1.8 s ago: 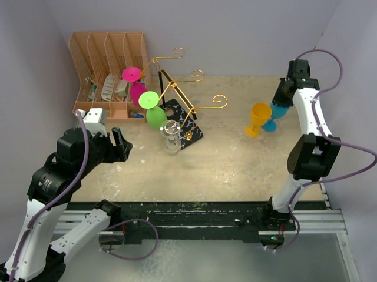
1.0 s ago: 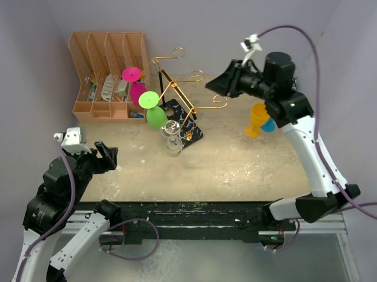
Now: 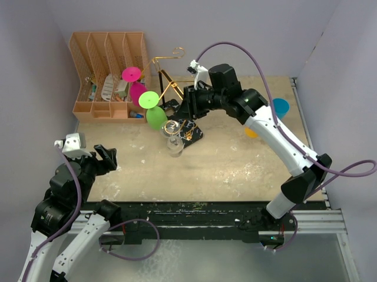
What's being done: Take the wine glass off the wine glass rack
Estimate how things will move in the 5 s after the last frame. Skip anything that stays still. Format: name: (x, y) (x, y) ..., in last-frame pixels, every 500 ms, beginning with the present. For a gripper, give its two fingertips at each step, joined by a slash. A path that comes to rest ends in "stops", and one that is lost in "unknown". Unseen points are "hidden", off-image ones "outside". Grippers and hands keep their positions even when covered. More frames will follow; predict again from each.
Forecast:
clear wine glass: (173, 141) (174, 141) (172, 140) (173, 138) (171, 133) (169, 138) (165, 140) stops
robot's left gripper: (97, 151)/(115, 148) (97, 152)/(115, 149) (97, 152)/(115, 149) (97, 152)/(115, 149) (96, 152)/(114, 149) (96, 152)/(114, 149) (96, 152)/(114, 149) (108, 147)/(124, 145) (122, 131)/(137, 130) (129, 127)/(143, 127) (133, 127)/(146, 127)
robot's right gripper: (176, 116)/(181, 114) (173, 120)/(179, 118) (171, 125)/(176, 123) (173, 126)/(174, 125) (170, 125)/(171, 125) (168, 129)/(170, 127) (167, 128)/(171, 126) (166, 126)/(171, 124) (165, 123)/(170, 121) stops

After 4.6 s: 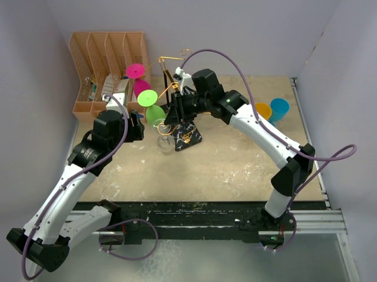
robot's left gripper: (129, 127)/(143, 126) (134, 127)/(147, 127) (136, 127)/(149, 127) (137, 126)/(149, 126) (138, 126)/(150, 126) (137, 125)/(149, 125) (138, 125)/(150, 125) (141, 126)/(152, 126) (142, 125)/(153, 126) (143, 126)/(153, 126) (138, 127)/(149, 127)
robot's right gripper: (165, 123)/(169, 121) (163, 122)/(167, 121) (163, 123)/(165, 122) (164, 125)/(166, 124) (164, 126)/(164, 126) (167, 125)/(167, 125) (166, 125)/(167, 125) (166, 128)/(167, 127) (165, 128)/(167, 127) (164, 126)/(165, 126) (163, 126)/(163, 126)

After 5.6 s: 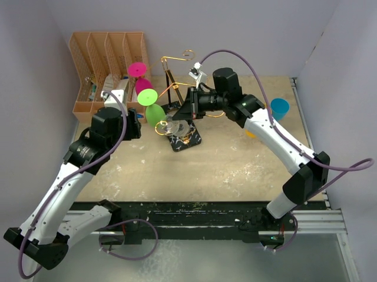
clear wine glass: (176, 126) (169, 122) (162, 118) (168, 111) (183, 102) (197, 98) (206, 102) (205, 101) (201, 102) (195, 104) (194, 105)
robot's left gripper: (127, 124)/(140, 124) (119, 124)/(132, 123) (108, 126)/(123, 125) (105, 123)/(120, 122) (113, 116)/(126, 116) (142, 109)/(151, 109) (166, 113)/(169, 106) (174, 119)/(174, 108) (166, 108)/(170, 109) (175, 104)/(180, 109) (178, 108)/(181, 114)
robot's right gripper: (173, 118)/(174, 118) (167, 107)/(167, 107) (160, 105)/(160, 105) (165, 97)/(165, 97) (179, 91)/(179, 91) (202, 95)/(202, 95) (206, 104)/(206, 104) (201, 105)/(201, 105) (196, 107)/(196, 107) stops

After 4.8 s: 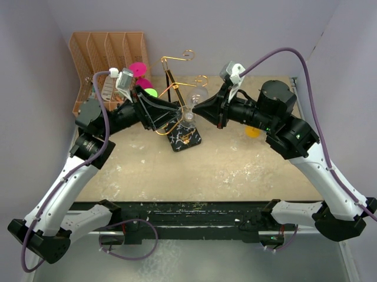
clear wine glass: (194, 105) (193, 105) (190, 106) (179, 118) (164, 133) (162, 150) (167, 150) (171, 151) (175, 150) (176, 153) (176, 133)
robot's left gripper: (177, 105)/(180, 111) (180, 111)/(182, 115) (182, 114)/(182, 114) (169, 126)/(169, 126) (142, 156)/(142, 156) (122, 189)/(122, 189) (121, 191)/(121, 191) (126, 185)/(126, 185) (131, 180)/(131, 180) (134, 174)/(131, 180) (121, 147)/(121, 167)
robot's right gripper: (193, 107)/(193, 107) (193, 107)/(193, 107) (192, 107)/(192, 107) (190, 111)/(193, 105) (189, 117)/(191, 107) (196, 136)/(190, 117) (196, 144)/(187, 126) (200, 144)/(194, 135) (202, 146)/(196, 139) (205, 152)/(205, 152) (200, 139)/(200, 139)

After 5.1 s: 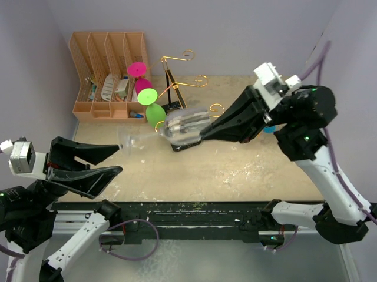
clear wine glass: (176, 129) (216, 57) (265, 53) (272, 79) (247, 94) (245, 98) stops
robot's left gripper: (119, 145)/(121, 163) (124, 136)/(132, 144) (118, 134)/(130, 138) (117, 140)/(129, 143) (103, 145)/(116, 147) (103, 145)/(117, 147) (102, 145)/(119, 147) (106, 144)/(124, 145) (122, 123)/(142, 120) (124, 90)/(137, 83) (134, 102)/(142, 94)
robot's right gripper: (201, 132)/(201, 132) (218, 55)/(219, 55) (270, 56)/(270, 56) (269, 72)/(270, 72) (247, 87)/(247, 87) (244, 92)/(245, 92) (240, 92)/(246, 92) (251, 73)/(260, 74) (249, 84)/(256, 83) (248, 89)/(255, 88) (246, 89)/(253, 88)

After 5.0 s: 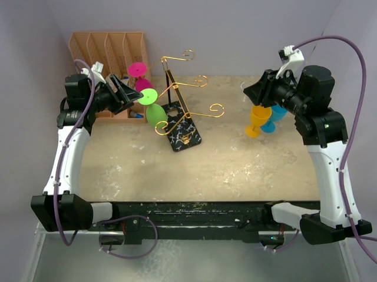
green wine glass: (153, 107) (153, 107) (151, 108) (151, 106) (155, 103) (155, 94) (152, 82) (149, 72) (147, 77) (148, 86) (147, 88)
robot's left gripper: (134, 102)/(142, 94) (138, 103)/(144, 95) (143, 98)/(144, 97) (144, 96)/(144, 96) (145, 90)/(145, 90) (150, 80)/(150, 80) (140, 70)/(140, 70) (137, 66)/(137, 66) (123, 81)/(123, 81) (122, 91)/(122, 91) (117, 95)/(117, 95)
robot's right gripper: (246, 89)/(253, 88) (246, 89)/(252, 88) (246, 89)/(252, 88) (246, 89)/(252, 88) (246, 88)/(253, 87) (246, 88)/(252, 87) (245, 89)/(251, 87) (231, 97)/(239, 93) (214, 103)/(212, 95) (196, 97)/(191, 86) (185, 98)/(177, 88)

